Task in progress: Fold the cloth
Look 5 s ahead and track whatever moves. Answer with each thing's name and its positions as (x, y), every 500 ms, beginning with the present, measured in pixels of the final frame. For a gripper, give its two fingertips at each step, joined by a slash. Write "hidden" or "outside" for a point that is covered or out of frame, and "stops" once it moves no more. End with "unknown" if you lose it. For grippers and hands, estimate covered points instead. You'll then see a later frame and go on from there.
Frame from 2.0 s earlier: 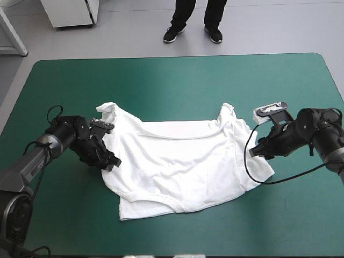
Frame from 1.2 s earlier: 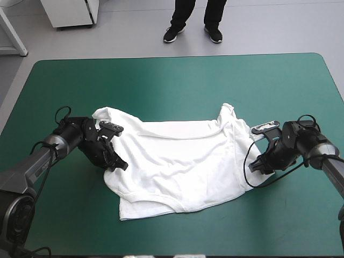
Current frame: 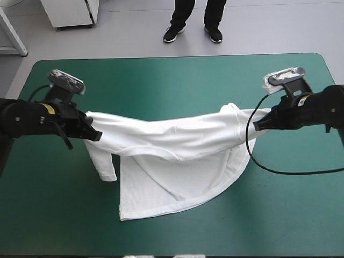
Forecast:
white T-shirt: (175, 156) (175, 129) (181, 139) (187, 152) (191, 155) (190, 147) stops
left gripper: (90, 119)/(88, 121) (53, 59)/(51, 62) (37, 47)/(35, 50) (76, 50)/(74, 53) (126, 56)/(125, 58) (139, 53)/(138, 56) (148, 63)/(146, 66) (146, 71)/(139, 77) (126, 82)/(116, 90) (108, 148)/(99, 159) (104, 181)/(95, 191)
right gripper: (269, 111)/(271, 114) (299, 64)/(300, 68) (326, 46)/(327, 50) (293, 51)/(295, 54) (251, 60)/(253, 62) (252, 59)/(253, 62) (250, 75)/(253, 77) (247, 76)/(256, 82) (261, 72)/(271, 82) (253, 131)/(263, 144) (251, 160)/(260, 173)

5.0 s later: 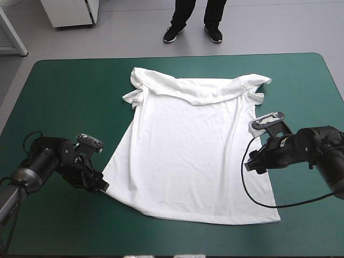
white T-shirt: (190, 149) (190, 149) (190, 149) (190, 149) (190, 149) (190, 149) (190, 149) (172, 116) (164, 86) (171, 58) (177, 30)
left gripper: (104, 181)/(95, 191) (104, 183)/(97, 191) (104, 186)/(99, 191) (104, 188)/(101, 190) (104, 188)/(101, 190) (104, 188)/(101, 190) (104, 186)/(101, 188) (69, 84)/(66, 87) (48, 24)/(46, 27) outside outside
right gripper: (250, 159)/(260, 173) (255, 172)/(264, 186) (259, 185)/(269, 199) (263, 198)/(273, 212) (259, 205)/(270, 218) (262, 214)/(270, 222) (264, 215)/(267, 218) (287, 92)/(290, 96) (302, 19)/(304, 23) outside outside

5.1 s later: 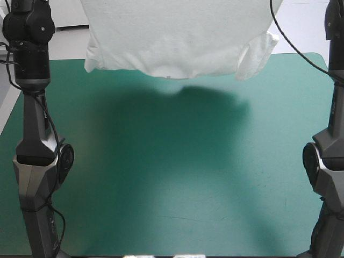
white T-shirt: (179, 24) (184, 44) (186, 64) (185, 86) (185, 111) (185, 132) (185, 142) (185, 145) stops
left gripper: outside (118, 17)/(116, 19) (118, 48)/(116, 51) (117, 105)/(114, 107) (105, 160)/(103, 162) (93, 199)/(90, 201) (94, 213)/(91, 216) (96, 180)/(90, 188) (101, 142)/(95, 153) (111, 123)/(106, 130) (113, 124)/(107, 129)
right gripper: outside (264, 19)/(266, 21) (260, 49)/(262, 52) (258, 103)/(260, 106) (269, 154)/(272, 156) (279, 195)/(281, 197) (278, 211)/(282, 215) (276, 185)/(282, 195) (268, 148)/(276, 161) (255, 118)/(263, 129) (250, 115)/(257, 124)

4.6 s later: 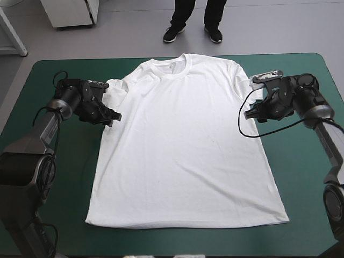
white T-shirt: (185, 146) (185, 146) (185, 146) (185, 146) (185, 146) (185, 150) (178, 139) (172, 108) (167, 76) (184, 36) (185, 88)
left gripper: (113, 119)/(108, 126) (113, 125)/(107, 130) (112, 127)/(108, 130) (113, 127)/(111, 130) (114, 127)/(112, 130) (109, 120)/(107, 122) (84, 80)/(83, 83) (78, 44)/(76, 47) (73, 9)/(71, 12) (85, 0)/(83, 0) (105, 71)/(103, 73)
right gripper: (253, 111)/(260, 122) (250, 116)/(257, 124) (245, 112)/(250, 118) (241, 114)/(245, 118) (243, 115)/(246, 117) (248, 118)/(250, 120) (266, 79)/(268, 82) (267, 49)/(269, 52) (268, 20)/(269, 23) (287, 1)/(289, 2) (269, 74)/(271, 76)

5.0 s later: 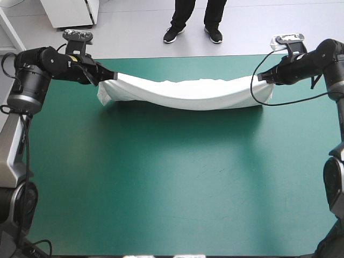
white T-shirt: (185, 93) (186, 121) (186, 138) (186, 144) stops
left gripper: (107, 77)/(105, 80) (102, 136)/(100, 138) (102, 174)/(99, 176) (99, 186)/(96, 189) (98, 169)/(91, 177) (101, 139)/(92, 149) (107, 130)/(98, 138) (108, 127)/(102, 132) (109, 124)/(106, 127) (130, 138)/(126, 140) (131, 127)/(120, 128)
right gripper: (268, 80)/(270, 82) (271, 138)/(273, 141) (269, 171)/(272, 173) (267, 183)/(269, 185) (267, 163)/(273, 172) (269, 139)/(277, 155) (268, 135)/(276, 152) (265, 135)/(274, 152) (263, 135)/(272, 152) (263, 136)/(272, 153) (266, 130)/(275, 144)

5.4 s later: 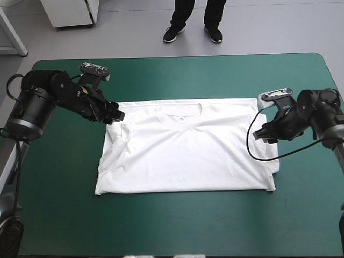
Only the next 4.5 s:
left gripper: (120, 110)/(110, 123) (120, 110)/(110, 123) (120, 110)/(110, 124) (118, 110)/(109, 124) (116, 108)/(107, 124) (115, 108)/(105, 124) (108, 106)/(99, 124) (95, 119)/(85, 137) (94, 142)/(83, 159) (107, 167)/(96, 183)
right gripper: (263, 133)/(271, 143) (265, 142)/(271, 147) (269, 146)/(273, 149) (262, 144)/(265, 146) (248, 139)/(251, 142) (243, 140)/(245, 143) (242, 131)/(247, 133) (253, 114)/(261, 123) (264, 117)/(273, 133) (268, 145)/(278, 162)

